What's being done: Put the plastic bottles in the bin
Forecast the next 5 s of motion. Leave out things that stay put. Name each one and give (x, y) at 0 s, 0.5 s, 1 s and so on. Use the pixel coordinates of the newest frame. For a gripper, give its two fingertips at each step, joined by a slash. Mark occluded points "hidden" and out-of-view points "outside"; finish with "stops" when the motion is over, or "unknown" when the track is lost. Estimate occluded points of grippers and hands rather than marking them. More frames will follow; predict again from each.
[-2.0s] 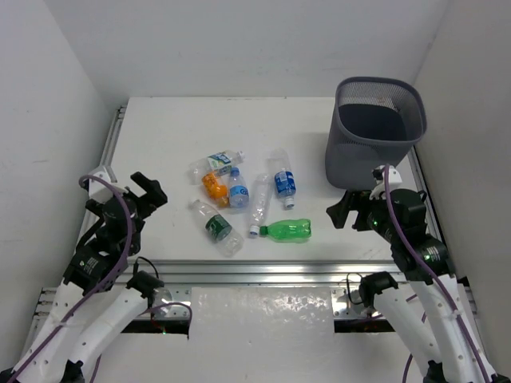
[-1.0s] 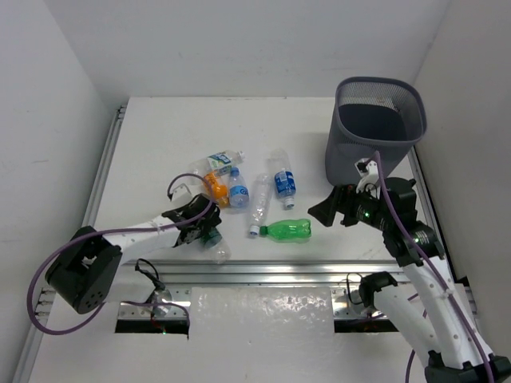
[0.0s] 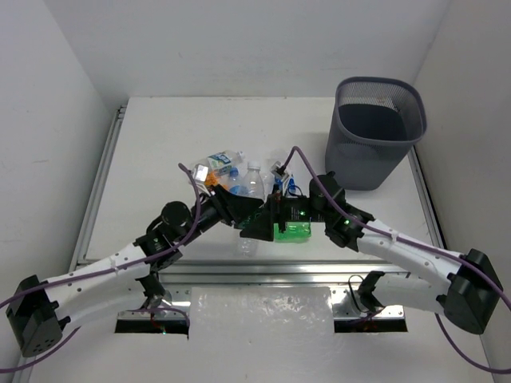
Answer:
clear bottle with dark green label: (251, 209) (276, 167) (373, 100) (360, 147) hidden hidden (363, 152) stops
orange bottle: (216, 190) (216, 190) (216, 190) (216, 190) (216, 190) (228, 194) (270, 187) (282, 175) (367, 107) (374, 73) hidden
robot's left gripper: (256, 199)/(261, 200) (234, 140)/(259, 131) (189, 134)/(219, 123) (191, 170)/(216, 156) (204, 190)/(224, 178) (218, 194)/(233, 188) (272, 182)/(281, 184) (281, 164)/(296, 167) (179, 127)/(206, 113) (188, 147)/(213, 145) (199, 155)/(224, 156)
robot's right gripper: (241, 232)/(248, 221) (267, 181)/(275, 178) (367, 85)/(393, 92) (370, 98)/(404, 106) (331, 155)/(358, 159) (307, 167)/(330, 160) (267, 206)/(276, 193) (274, 190)/(277, 185) (362, 112)/(375, 117) (363, 110)/(394, 119) (348, 129)/(378, 135)

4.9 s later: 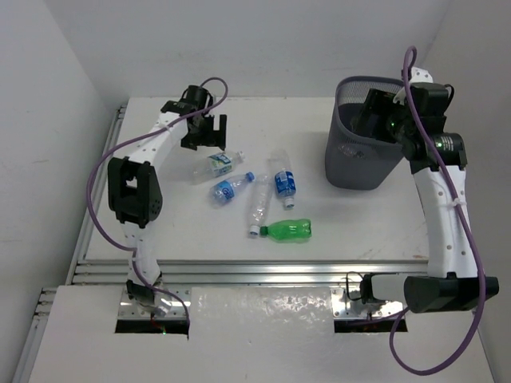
clear bottle with white and green label: (216, 164) (217, 165) (211, 156) (225, 141) (269, 145) (343, 119) (372, 118) (364, 139) (363, 141) hidden hidden
bottle with blue cap and light blue label: (231, 188) (231, 188) (231, 187) (230, 185) (231, 186) (231, 187) (231, 187) (231, 187) (229, 181) (257, 167) (278, 175)
robot's left gripper: (199, 149)/(224, 149) (199, 154)/(223, 162) (205, 158)/(212, 160) (223, 139)/(232, 135) (284, 150)/(285, 150) (230, 115)/(255, 106) (208, 179)/(235, 169) (208, 164)/(233, 169) (223, 192)/(237, 197) (240, 181)/(250, 184) (286, 202)/(287, 211)
robot's right gripper: (355, 121)/(386, 128) (343, 138)/(370, 143) (336, 140)/(362, 143) (269, 179)/(280, 167) (265, 169)/(275, 156) (311, 120)/(326, 120) (365, 102)/(397, 111) (363, 119)/(397, 124) (340, 137)/(369, 139) (288, 167)/(301, 161) (264, 169)/(269, 160)

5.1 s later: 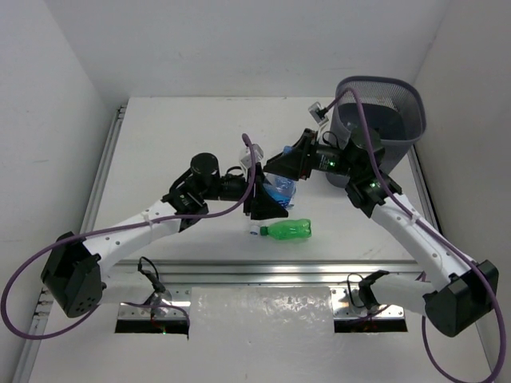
bottle with blue cap and light blue label: (282, 179) (363, 100) hidden (384, 136) (384, 136) hidden hidden (374, 129) stops
clear unlabelled bottle: (259, 204) (259, 204) (254, 205) (240, 206) (259, 194) (359, 113) hidden hidden hidden hidden hidden
green bottle: (287, 231) (287, 231) (287, 231) (287, 231) (287, 231) (287, 231) (287, 231) (292, 234) (301, 209) (311, 180) (375, 112)
robot's left gripper: (288, 203)/(289, 211) (237, 175)/(263, 174) (241, 198)/(267, 198) (235, 206)/(245, 205) (271, 196)/(275, 202) (246, 187)/(268, 195) (269, 206)/(289, 223) (282, 226)/(292, 244) (291, 195)/(302, 205) (298, 190)/(309, 203) (245, 179)/(273, 179)
robot's right gripper: (264, 166)/(266, 163) (372, 68)/(385, 72) (367, 114)/(398, 125) (301, 139)/(326, 138) (254, 186)/(259, 176) (345, 89)/(361, 91) (363, 101)/(399, 106) (353, 136)/(386, 136) (310, 185)/(328, 178) (300, 175)/(306, 171) (389, 85)/(414, 90)

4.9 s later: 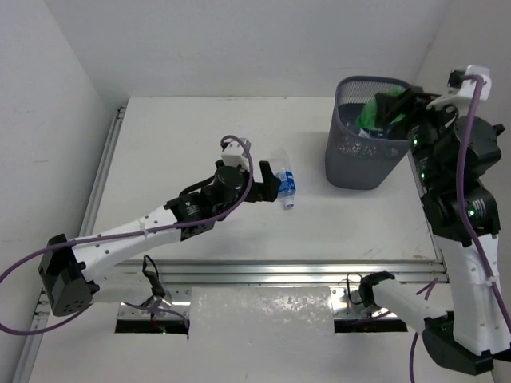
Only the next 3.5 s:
green bottle: (378, 110) (360, 121) (358, 125) (359, 125) (359, 125) (361, 125) stops
clear bottle with dark blue label: (283, 178) (283, 178) (283, 178) (282, 172) (380, 58) (382, 141) stops
robot's left gripper: (251, 177)/(279, 179) (226, 180)/(254, 168) (167, 186)/(195, 170) (165, 197)/(195, 189) (169, 195)/(199, 190) (179, 188)/(211, 184) (133, 179)/(165, 166) unknown
robot's right gripper: (380, 94)/(403, 97) (351, 88)/(387, 90) (270, 146)/(297, 141) (277, 172)/(281, 171) (380, 53)/(393, 54) (369, 98)/(402, 102) (359, 201)/(391, 201) unknown

